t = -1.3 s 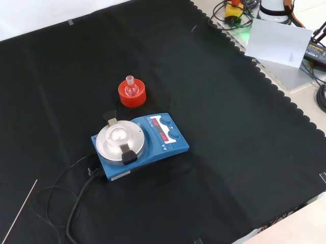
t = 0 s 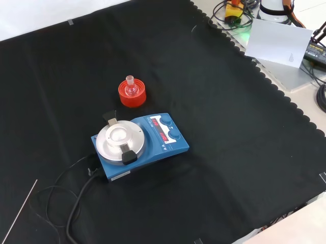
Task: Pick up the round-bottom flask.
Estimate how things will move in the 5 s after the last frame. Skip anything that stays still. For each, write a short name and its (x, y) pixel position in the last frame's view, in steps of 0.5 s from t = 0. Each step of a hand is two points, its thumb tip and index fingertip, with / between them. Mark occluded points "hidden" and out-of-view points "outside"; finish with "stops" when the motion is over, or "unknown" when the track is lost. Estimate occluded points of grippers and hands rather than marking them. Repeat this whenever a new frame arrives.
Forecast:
white five-fingered robot hand: outside outside outside (160, 15)/(129, 9) (154, 38)/(123, 32) (151, 46)/(122, 40) (149, 52)/(121, 47) (147, 62)/(120, 57) (145, 68)/(118, 64) (142, 75)/(117, 72) (142, 79)/(118, 77)

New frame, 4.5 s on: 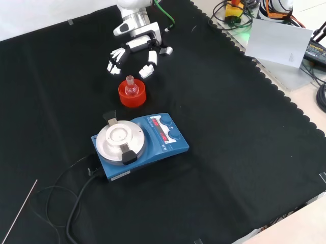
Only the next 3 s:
white five-fingered robot hand: (142, 75)/(117, 72) (142, 79)/(118, 77) (141, 81)/(119, 80) (138, 81)/(119, 79) (137, 81)/(119, 79) (135, 81)/(121, 80) (134, 80)/(122, 78)

